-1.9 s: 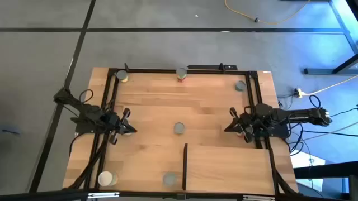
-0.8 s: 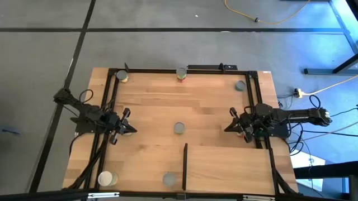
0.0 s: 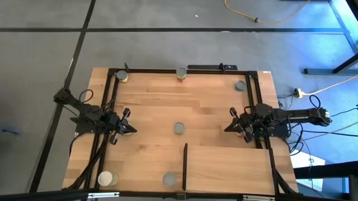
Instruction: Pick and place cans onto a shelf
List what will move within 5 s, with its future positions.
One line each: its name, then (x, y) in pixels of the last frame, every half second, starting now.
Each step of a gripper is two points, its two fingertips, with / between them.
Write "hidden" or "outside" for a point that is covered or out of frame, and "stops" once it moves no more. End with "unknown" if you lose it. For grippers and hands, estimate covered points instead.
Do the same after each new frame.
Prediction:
robot's left gripper: (137, 132)/(137, 132) (137, 132)/(137, 132) (138, 128)/(138, 128) (132, 107)/(132, 107) (132, 100)/(132, 100) (132, 111)/(132, 111) (132, 111)/(132, 111) (132, 111)/(132, 111) (132, 109)/(132, 109) stops
robot's right gripper: (224, 131)/(224, 131) (224, 131)/(224, 130) (224, 127)/(224, 126) (234, 103)/(234, 102) (241, 94)/(241, 94) (239, 93)/(239, 93) (235, 96)/(235, 96) (236, 105)/(237, 102) (233, 93)/(236, 92) (240, 86)/(244, 85) (236, 94)/(239, 92)

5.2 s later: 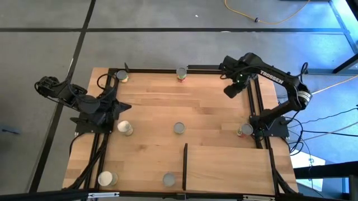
robot's right gripper: (237, 92)/(240, 90) (234, 94)/(237, 93) (238, 90)/(241, 89) (235, 89)/(238, 88) (238, 88)/(241, 87) (237, 87)/(240, 87) (237, 89)/(240, 89) (237, 88)/(239, 88) (234, 90)/(235, 90) (228, 91)/(228, 91) (220, 92)/(221, 92)

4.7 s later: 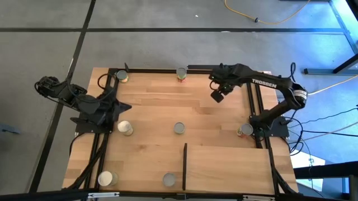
robot's left gripper: (133, 108)/(133, 108) (132, 112)/(132, 112) (132, 112)/(132, 112) (132, 114)/(132, 114) (132, 114)/(132, 114) (132, 114)/(132, 114) (132, 114)/(132, 114) (132, 114)/(132, 114) (132, 114)/(132, 114) (132, 113)/(132, 113) (142, 113)/(142, 113)
robot's right gripper: (223, 91)/(223, 91) (221, 99)/(222, 99) (224, 127)/(224, 127) (237, 149)/(237, 149) (249, 159)/(249, 158) (256, 159)/(256, 159) (256, 163)/(257, 163) (255, 165)/(258, 163) (255, 167)/(258, 164) (254, 168)/(257, 166) (240, 156)/(242, 153)

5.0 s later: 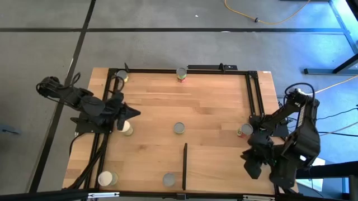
robot's left gripper: (142, 113)/(142, 113) (157, 116)/(157, 116) (164, 117)/(165, 119) (171, 128)/(170, 130) (175, 130)/(174, 131) (176, 130)/(175, 131) (176, 129)/(175, 131) (176, 131)/(175, 132) (177, 130)/(176, 131) (173, 130)/(173, 130) (174, 120)/(174, 120)
robot's right gripper: (240, 156)/(242, 153) (238, 151)/(239, 147) stops

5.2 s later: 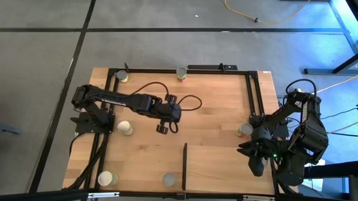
green can with grey lid: hidden (186, 103) (202, 129) (212, 143) (206, 159) (204, 158) (202, 157) (202, 156) (202, 156) (202, 156) hidden
robot's left gripper: (175, 115)/(175, 115) (187, 110)/(187, 110) (200, 136)/(200, 136) (209, 152)/(209, 152) (201, 166)/(201, 166) (199, 161)/(199, 161) (198, 161)/(198, 162) (200, 162)/(199, 163) (199, 153)/(199, 153) (187, 137)/(187, 137) (168, 128)/(168, 128)
robot's right gripper: (237, 150)/(239, 146) (237, 149)/(238, 145) (235, 145)/(236, 141) (234, 144)/(236, 139) (234, 144)/(236, 139) (234, 144)/(235, 140) (234, 144)/(235, 140) (234, 144)/(235, 140) (234, 145)/(235, 140) (225, 148)/(225, 148) (208, 156)/(208, 156)

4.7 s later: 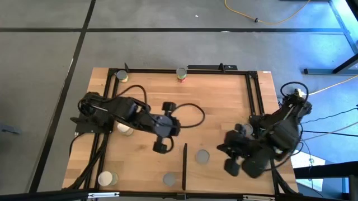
green can with grey lid: (202, 156) hidden hidden hidden hidden hidden hidden hidden (228, 165) (228, 165) hidden
robot's left gripper: (179, 130)/(179, 130) (164, 130)/(164, 130) (162, 133)/(162, 133) (161, 134)/(161, 134) stops
robot's right gripper: (217, 148)/(217, 148) (203, 156)/(203, 156) (201, 158)/(201, 158) (208, 157)/(208, 157) (221, 156)/(221, 156) (228, 164)/(228, 164) (229, 165)/(229, 164) (230, 162)/(230, 162) (223, 150)/(223, 150) (223, 156)/(223, 156) (230, 165)/(230, 165)

